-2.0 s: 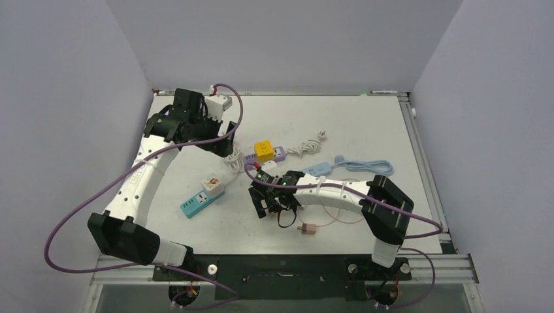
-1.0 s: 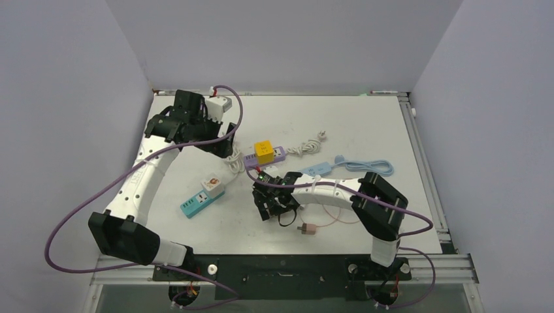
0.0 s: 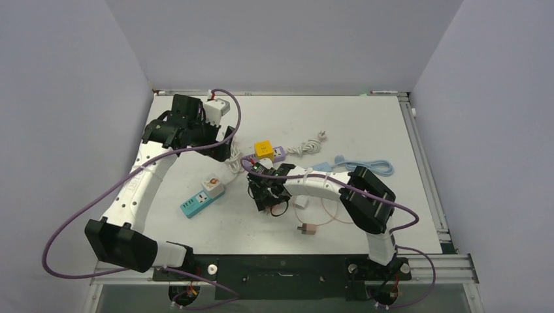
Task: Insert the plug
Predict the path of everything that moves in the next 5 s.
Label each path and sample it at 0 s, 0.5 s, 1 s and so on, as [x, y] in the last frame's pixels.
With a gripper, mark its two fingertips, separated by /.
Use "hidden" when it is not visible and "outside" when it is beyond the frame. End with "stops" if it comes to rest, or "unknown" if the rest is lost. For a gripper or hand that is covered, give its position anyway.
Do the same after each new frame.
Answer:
pink charger plug with cable: [273, 209] [269, 176] [262, 168] [260, 162] [262, 158] [265, 158] [268, 162] [268, 160] [266, 152] [267, 146] [284, 154]
thin pink cable: [336, 208] [334, 200] [325, 196] [321, 194] [319, 194] [317, 194] [316, 194] [315, 194] [317, 194] [318, 193] [323, 193]
robot's left gripper: [207, 144]/[230, 155] [216, 155]/[235, 176] [248, 152]/[264, 180] [258, 151]/[270, 168] [262, 157]/[268, 165] [256, 153]/[260, 159] [262, 160]/[265, 167] [265, 159]/[266, 165] [266, 153]/[266, 158] [264, 148]/[265, 153] [264, 148]/[265, 154]
robot's right gripper: [263, 207]/[278, 201] [261, 165]/[276, 161] [253, 156]/[266, 155] [253, 155]/[264, 155] [252, 157]/[265, 156] [268, 172]/[282, 162] [280, 174]/[291, 157] [280, 178]/[279, 156] [275, 160]/[275, 150] [269, 149]/[270, 143] [265, 150]/[267, 144]

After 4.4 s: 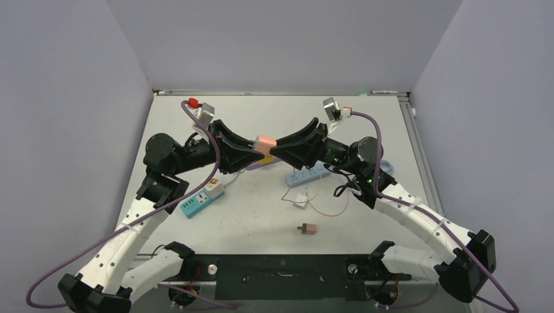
pink charger plug with cable: [265, 144] [281, 153] [298, 162] [314, 171] [312, 173] stops
thin pink cable: [318, 193] [322, 193] [326, 193] [331, 194] [328, 192] [325, 190] stops
robot's left gripper: [264, 148]/[265, 154] [264, 148]/[265, 153] [258, 151]/[267, 171] [235, 158]/[249, 175] [201, 150]/[222, 159] [190, 146]/[212, 152] [193, 144]/[213, 151] stops
robot's right gripper: [270, 150]/[271, 144] [264, 150]/[266, 143] [284, 136]/[290, 131] [311, 173]/[319, 170] [307, 173]/[315, 170] stops

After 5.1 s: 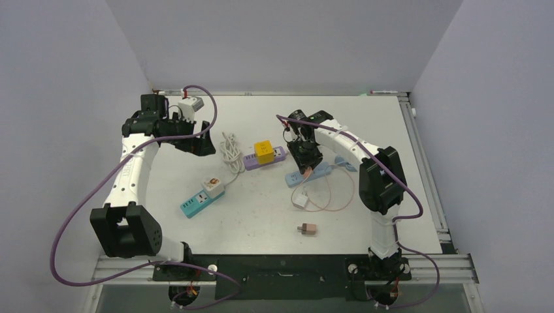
robot's left gripper: [196, 143]/[215, 151] [196, 143]/[215, 151] [196, 144]/[215, 151] [196, 144]/[216, 151] [196, 144]/[216, 151] [196, 144]/[216, 150] [196, 144]/[216, 150] [191, 142]/[212, 148] [186, 142]/[209, 146] stops
robot's right gripper: [303, 173]/[311, 169] [303, 173]/[310, 170] [303, 173]/[310, 170] [301, 174]/[309, 171] [301, 175]/[309, 172] [301, 177]/[308, 174] [298, 174]/[320, 165] [273, 166]/[299, 154] [265, 211]/[289, 198] [274, 198]/[298, 189] [297, 199]/[317, 194]

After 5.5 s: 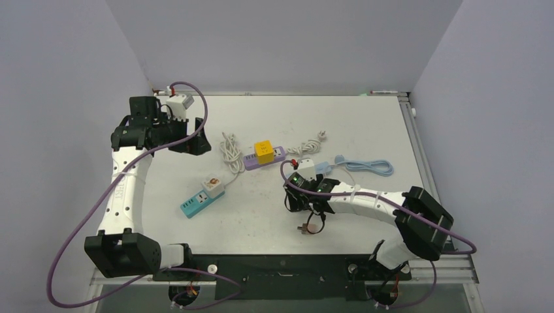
white charger plug: hidden hidden hidden hidden hidden hidden hidden hidden hidden [260, 181] [248, 180]
robot's left gripper: [188, 142]/[210, 147] [189, 142]/[211, 147] [189, 142]/[211, 147] [190, 143]/[212, 148] [190, 144]/[212, 149] [190, 144]/[212, 149] [191, 144]/[213, 150] [192, 145]/[214, 150] [201, 142]/[218, 156] [224, 143]/[231, 175] [233, 161]/[232, 193]
robot's right gripper: [296, 202]/[315, 198] [294, 197]/[313, 195] [293, 200]/[311, 198] [307, 198]/[325, 197] [310, 194]/[330, 193] [304, 193]/[323, 194] [303, 190]/[320, 191] [308, 190]/[319, 190] [295, 181]/[307, 178] [263, 186]/[271, 181] [250, 186]/[255, 180]

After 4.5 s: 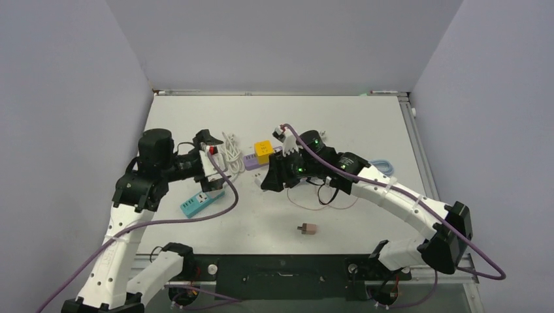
white charger plug: [260, 181] [249, 180] [237, 180] [237, 176] [237, 172] [236, 162] [236, 156] [239, 153] [238, 147] [234, 139] [231, 137]
robot's left gripper: [223, 143]/[231, 174] [233, 161]/[232, 193] [237, 167]/[234, 193] [236, 176]/[235, 183] [235, 168]/[237, 175] [231, 149]/[236, 155] [237, 152]/[242, 157] [249, 161]/[252, 167] [234, 144]/[239, 150] [229, 138]/[234, 144] [227, 135]/[233, 140]
robot's right gripper: [263, 185]/[271, 180] [250, 186]/[255, 180] [241, 183]/[245, 179] [239, 185]/[242, 181] [237, 172]/[249, 164] [241, 151]/[257, 149] [233, 151]/[249, 146] [251, 158]/[261, 141] [237, 163]/[255, 152] [225, 154]/[246, 149] [225, 150]/[245, 144]

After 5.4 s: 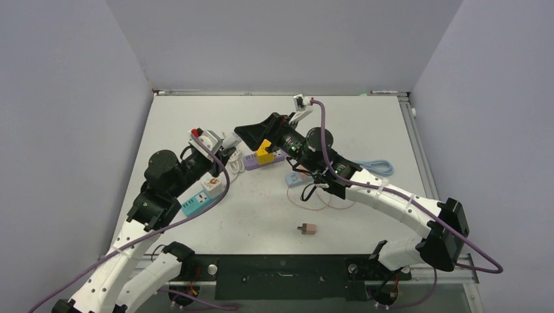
robot's left gripper: [229, 141]/[234, 146] [230, 145]/[235, 150] [230, 145]/[235, 150] [229, 143]/[235, 148] [229, 142]/[235, 146] [220, 137]/[244, 154] [198, 139]/[223, 146] [190, 144]/[215, 148] [188, 149]/[212, 153] stops
robot's right gripper: [236, 129]/[254, 126] [224, 135]/[243, 133] [223, 135]/[244, 136] [221, 140]/[239, 141] [223, 136]/[233, 136] [231, 134]/[242, 134] [262, 132]/[275, 130] [258, 138]/[270, 134] stops

